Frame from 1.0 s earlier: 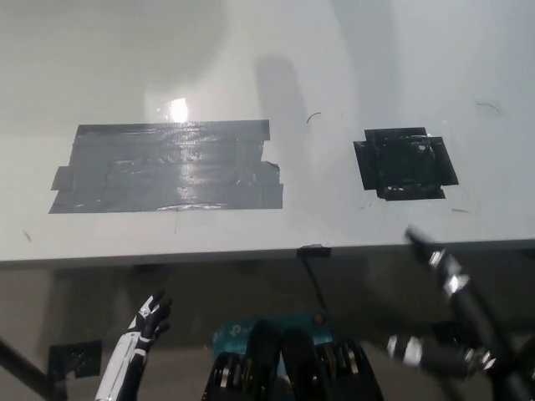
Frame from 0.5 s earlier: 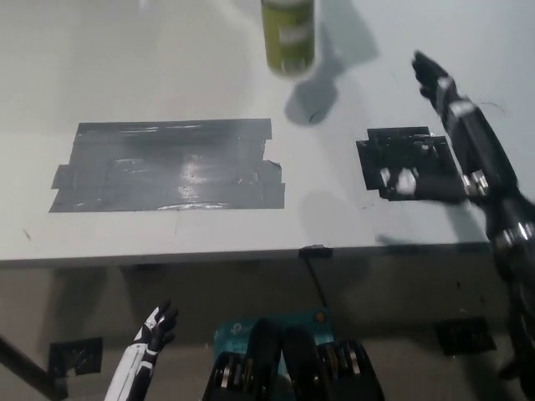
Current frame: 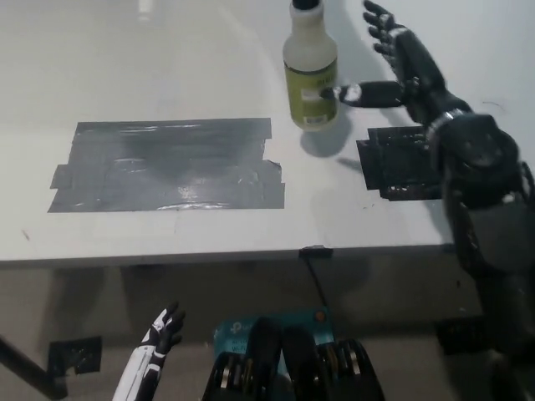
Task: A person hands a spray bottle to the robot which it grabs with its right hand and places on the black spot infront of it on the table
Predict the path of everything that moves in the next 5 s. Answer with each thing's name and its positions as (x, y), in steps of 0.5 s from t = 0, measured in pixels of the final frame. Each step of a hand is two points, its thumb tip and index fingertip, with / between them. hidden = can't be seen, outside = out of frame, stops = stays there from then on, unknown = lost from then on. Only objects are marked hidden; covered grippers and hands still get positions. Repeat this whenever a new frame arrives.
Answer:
spray bottle with green label: (310, 63) (309, 67) (308, 64) (292, 71) (289, 74) (298, 79) (321, 67) (380, 66) (426, 80) (442, 87) (439, 96)
left robot hand: (176, 303)/(184, 312) (176, 298)/(185, 308) (176, 294)/(184, 304) (174, 291)/(183, 301) stops
right robot hand: (320, 94)/(364, 3) (290, 91)/(331, 21) (267, 72)/(322, 7) (250, 72)/(303, 14) (254, 59)/(297, 23) (270, 46)/(295, 34) (293, 16)/(322, 10) (349, 2)/(383, 1) (407, 7)/(439, 8) (434, 9)/(463, 14) (444, 12)/(470, 24)

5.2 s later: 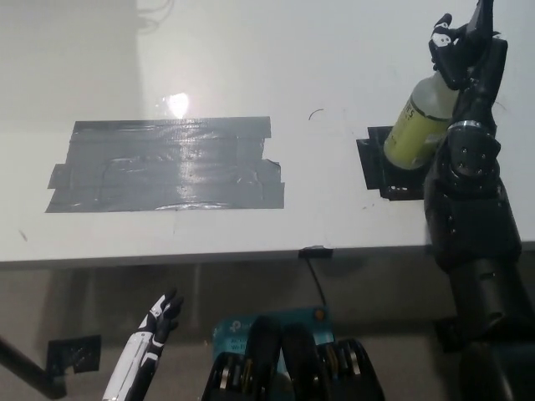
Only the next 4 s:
spray bottle with green label: (437, 101) (422, 102) (409, 104) (387, 92) (343, 61) (352, 55) (355, 55) (350, 57) (344, 58)
right robot hand: (448, 14)/(473, 29) (428, 19)/(455, 30) (400, 25)/(430, 30) (390, 49)/(420, 44) (389, 100)/(415, 80) (376, 110)/(401, 89) (391, 143)/(419, 109) (402, 261)/(441, 205) (377, 367)/(419, 276)

